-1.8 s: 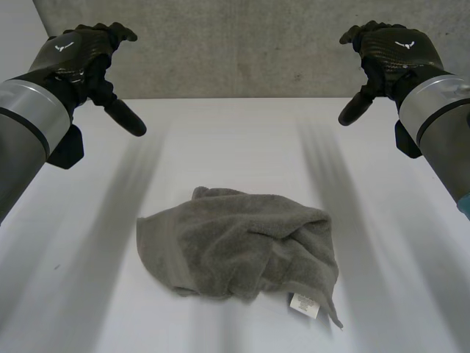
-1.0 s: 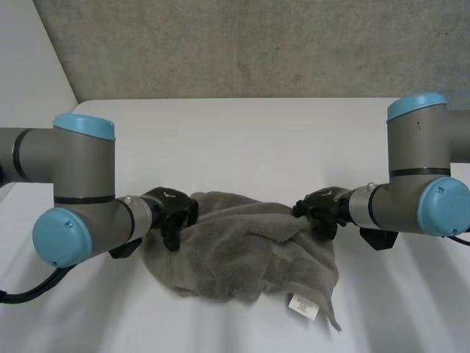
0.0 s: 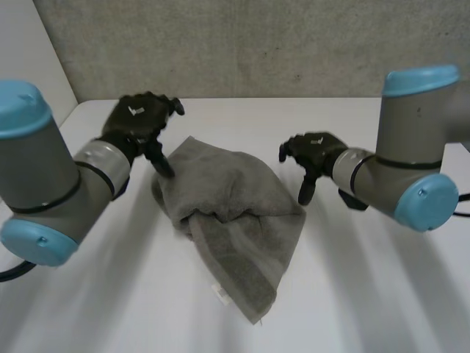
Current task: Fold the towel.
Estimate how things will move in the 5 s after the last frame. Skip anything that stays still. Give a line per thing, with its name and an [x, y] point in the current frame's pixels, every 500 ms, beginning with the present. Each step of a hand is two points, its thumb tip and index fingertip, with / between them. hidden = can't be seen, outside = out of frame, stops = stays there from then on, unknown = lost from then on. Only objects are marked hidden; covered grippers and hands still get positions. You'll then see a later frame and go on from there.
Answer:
gray towel: [231, 217] [231, 217] [231, 218] [219, 205] [205, 216] [191, 227] [197, 227] [237, 224] [258, 224] [270, 220] [303, 211]
left black robot hand: [170, 175]/[181, 113] [174, 232]/[198, 177] [181, 204]/[193, 176] [167, 153]/[176, 129] [148, 172]/[155, 144] [130, 192]/[133, 158] [135, 206]/[141, 166] [178, 231]/[191, 186] [198, 256]/[213, 209] [197, 263]/[212, 218] [201, 258]/[213, 217]
right black robot hand: [303, 202]/[282, 160] [272, 277]/[245, 226] [248, 287]/[229, 265] [339, 203]/[325, 185] [281, 224]/[266, 203] [223, 246]/[207, 221] [223, 224]/[207, 201] [293, 212]/[279, 191] [326, 240]/[302, 213] [359, 223]/[340, 193] [431, 176]/[424, 157]

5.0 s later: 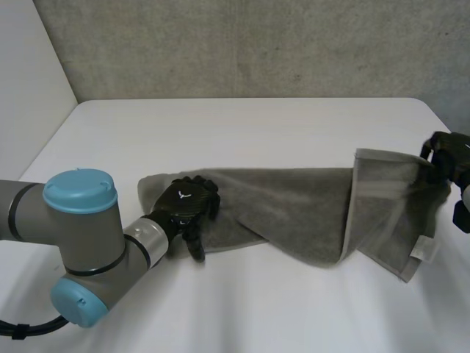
gray towel: [303, 211] [298, 214] [295, 217] [297, 217] [305, 209] [314, 202] [316, 196] [316, 199] [315, 204] [312, 199] [309, 195]
left black robot hand: [201, 258]/[213, 217] [185, 264]/[199, 222] [173, 267]/[188, 225] [176, 259]/[189, 223] [178, 255]/[191, 219] [181, 249]/[193, 214] [172, 203]/[180, 177] [158, 174]/[163, 160] [152, 170]/[156, 161] [154, 161]/[159, 151] [156, 152]/[162, 141]
right black robot hand: [431, 176]/[424, 157] [406, 210]/[378, 173] [385, 231]/[343, 187] [383, 206]/[356, 180] [411, 177]/[398, 158] [441, 171]/[433, 151] [447, 162]/[439, 141] [445, 155]/[433, 136] [436, 153]/[419, 136] [423, 141]/[406, 124] [409, 130]/[394, 112]

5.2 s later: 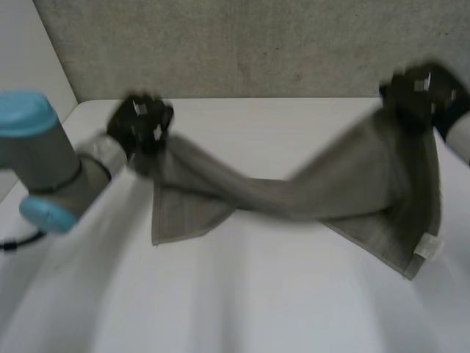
gray towel: [308, 193] [224, 44] [250, 167] [253, 196] [263, 206] [281, 196] [288, 195] [294, 188] [283, 212] [290, 208] [297, 204]
left black robot hand: [156, 149]/[164, 137] outside [134, 181]/[136, 171] [93, 133]/[93, 122] [158, 252]/[175, 201] [160, 256]/[177, 216] [154, 218]/[157, 205] [118, 139]/[118, 129] [178, 277]/[206, 215] [187, 277]/[210, 223] [195, 276]/[214, 231]
right black robot hand: [404, 125]/[389, 107] outside [373, 157]/[361, 143] [433, 152]/[422, 137] [428, 174]/[422, 160] [443, 178]/[441, 162] [438, 179]/[433, 164] [469, 114]/[463, 96] [431, 156]/[413, 147] [445, 169]/[432, 157] [458, 182]/[452, 168]

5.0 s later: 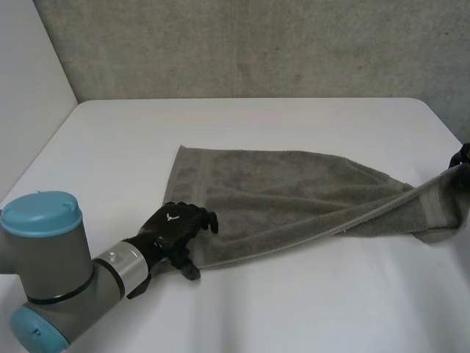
gray towel: [297, 204] [297, 204] [305, 200] [303, 186] [303, 180] [300, 181] [299, 180] [298, 181] [302, 182] [303, 182] [306, 181]
left black robot hand: [195, 276]/[214, 231] [198, 277]/[214, 241] [187, 223]/[192, 207] [190, 163]/[195, 150] [193, 151]/[198, 139] [192, 148]/[199, 127] [182, 157]/[194, 120] [158, 188]/[175, 143] [159, 201]/[177, 161] [169, 203]/[187, 165] [172, 184]/[182, 167]
right black robot hand: [458, 182]/[452, 168] [455, 184]/[449, 170] [454, 179]/[449, 163] [443, 164]/[437, 144] [431, 161]/[428, 139] [416, 156]/[413, 135] [416, 165]/[411, 137] [414, 205]/[401, 163] [435, 207]/[423, 178] [444, 220]/[436, 185] [448, 212]/[438, 188]

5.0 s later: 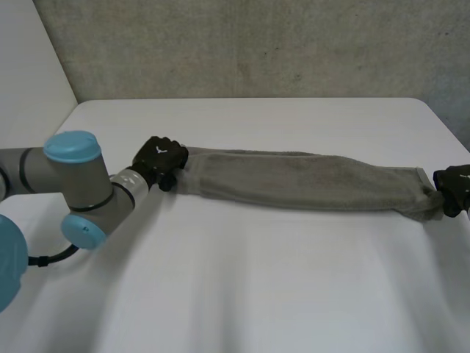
gray towel: [306, 181] [294, 188] [278, 192] [270, 189] [283, 194] [301, 201] [301, 204] [273, 204] stops
left black robot hand: [172, 184]/[182, 167] [149, 192]/[156, 178] [128, 193]/[135, 180] [117, 190]/[124, 176] [112, 197]/[123, 166] [108, 206]/[125, 153] [124, 210]/[147, 142] [170, 204]/[198, 134] [183, 218]/[210, 147] [182, 205]/[206, 132] [187, 211]/[203, 132]
right black robot hand: [448, 212]/[438, 188] [430, 225]/[415, 182] [411, 217]/[405, 176] [415, 211]/[411, 187] [417, 188]/[411, 166] [419, 161]/[409, 136] [389, 164]/[374, 135] [312, 211]/[286, 178] [349, 220]/[327, 186] [300, 200]/[271, 155] [361, 240]/[342, 213]

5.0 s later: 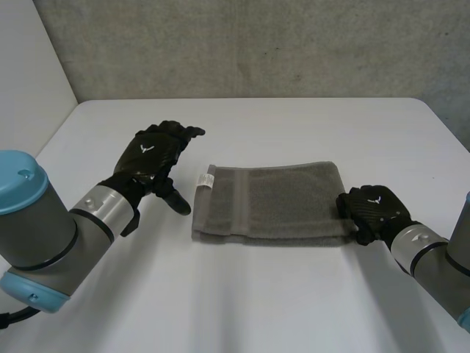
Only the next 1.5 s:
gray towel: [273, 204] [257, 206] [248, 205] [243, 204]
left black robot hand: [187, 211]/[203, 132] [176, 182]/[186, 99] [200, 192]/[211, 112] [214, 198]/[227, 121]
right black robot hand: [361, 240]/[342, 213] [306, 182]/[291, 158] [288, 204]/[267, 155] [277, 216]/[253, 154]

